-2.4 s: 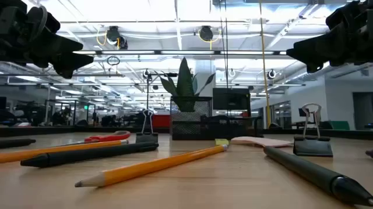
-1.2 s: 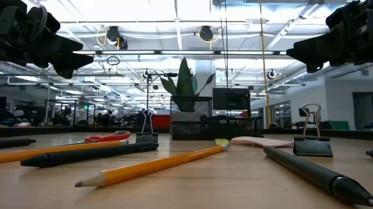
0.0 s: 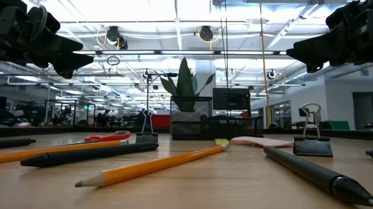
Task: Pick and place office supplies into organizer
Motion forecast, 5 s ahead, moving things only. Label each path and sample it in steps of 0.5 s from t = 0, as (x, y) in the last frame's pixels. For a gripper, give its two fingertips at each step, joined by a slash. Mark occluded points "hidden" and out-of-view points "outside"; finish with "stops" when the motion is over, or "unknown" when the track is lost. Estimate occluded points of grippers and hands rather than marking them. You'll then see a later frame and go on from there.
black binder clip: (312, 136) (312, 136) (312, 136) (312, 136) (312, 136) (312, 136) (312, 136) (312, 136) (309, 135) (294, 131) (250, 110)
robot's left gripper: (94, 60)/(83, 48) (94, 60)/(83, 48) (95, 60)/(85, 50) (96, 56)/(86, 46) (96, 51)/(87, 34) (97, 44)/(90, 27) (97, 52)/(90, 36) (97, 52)/(90, 36) (98, 53)/(91, 37) (98, 53)/(91, 37) (98, 50)/(91, 34)
robot's right gripper: (295, 48)/(289, 54) (295, 20)/(288, 31) (303, 31)/(293, 44) (318, 33)/(303, 43) (294, 3)/(280, 13) (294, 59)/(279, 63) (313, 80)/(294, 82) (317, 111)/(297, 109) (310, 117)/(301, 116) (294, 115)/(292, 114) (246, 87)/(246, 87)

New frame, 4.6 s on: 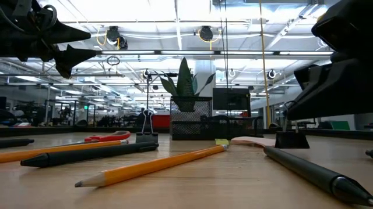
black binder clip: (291, 130) (240, 106) (215, 96) (203, 97) (202, 102) (200, 108) (203, 122) stops
robot's left gripper: (98, 53)/(91, 37) (98, 50)/(91, 33) (98, 46)/(91, 29) stops
robot's right gripper: (288, 112)/(288, 112) (239, 90)/(239, 90) (213, 80)/(213, 80) (204, 84)/(204, 84) (205, 93)/(205, 92) (203, 99)/(203, 99) (199, 106)/(201, 105) (188, 77)/(188, 77) (168, 91)/(169, 90) (150, 108)/(152, 106) (151, 115)/(153, 115)

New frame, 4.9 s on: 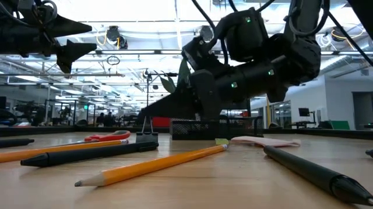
black binder clip: (147, 130) (147, 130) (147, 129) (147, 121) (162, 99) (185, 108) (186, 116) (187, 124) (187, 127) stops
robot's left gripper: (98, 46)/(92, 30) (98, 46)/(92, 30) (98, 46)/(92, 30) (98, 46)/(92, 30) (98, 47)/(93, 31) (98, 47)/(93, 31) (98, 47)/(93, 31) (98, 47)/(93, 31) (98, 47)/(93, 31) (98, 48)/(92, 31) (96, 44)/(86, 24)
robot's right gripper: (150, 114)/(152, 113) (153, 120)/(155, 120) (154, 119)/(154, 119) (153, 108)/(154, 108) (165, 87)/(165, 87) (185, 100)/(186, 100) (191, 106)/(191, 106) (185, 105)/(189, 103) (168, 90)/(172, 88) (157, 70)/(157, 70) (173, 102)/(171, 99)

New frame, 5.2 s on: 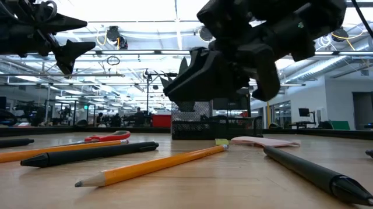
pink sticky note pad: (265, 142) (265, 142) (265, 142) (265, 142) (265, 142) (265, 142) (265, 142) (261, 142) (254, 132) (248, 123) (242, 115)
robot's left gripper: (97, 44)/(87, 25) (97, 45)/(89, 27) (98, 48)/(90, 29) (98, 50)/(92, 32) (98, 51)/(93, 34) (98, 52)/(93, 35) (98, 53)/(93, 36) (98, 53)/(93, 36) (98, 54)/(94, 37) (98, 56)/(94, 40) (98, 58)/(95, 42)
robot's right gripper: (175, 98)/(171, 94) (181, 74)/(181, 75) (207, 97)/(206, 96) (260, 82)/(254, 84) (306, 104)/(291, 99) (310, 135)/(295, 126) (300, 143)/(286, 132) (295, 147)/(288, 142) (278, 138)/(278, 138) (270, 117)/(270, 117) (264, 99)/(264, 99)

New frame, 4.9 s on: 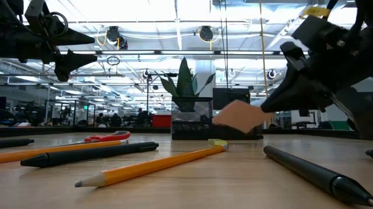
pink sticky note pad: (242, 116) (240, 114) (238, 113) (235, 112) (235, 119) (235, 128) stops
robot's right gripper: (265, 105)/(265, 105) (260, 76)/(260, 76) (251, 93)/(251, 93) (247, 102)/(247, 102) (246, 105)/(246, 105) (244, 108)/(243, 102) (234, 90)/(234, 83) (222, 75)/(223, 72) (227, 67)/(225, 65) outside/(322, 14) outside/(354, 53)

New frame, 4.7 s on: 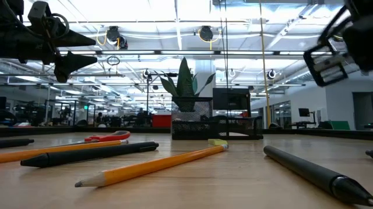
robot's right gripper: outside outside/(372, 83) outside/(360, 89) outside/(358, 67) outside outside outside/(361, 133) outside/(355, 156) outside/(349, 155) outside/(356, 166) outside

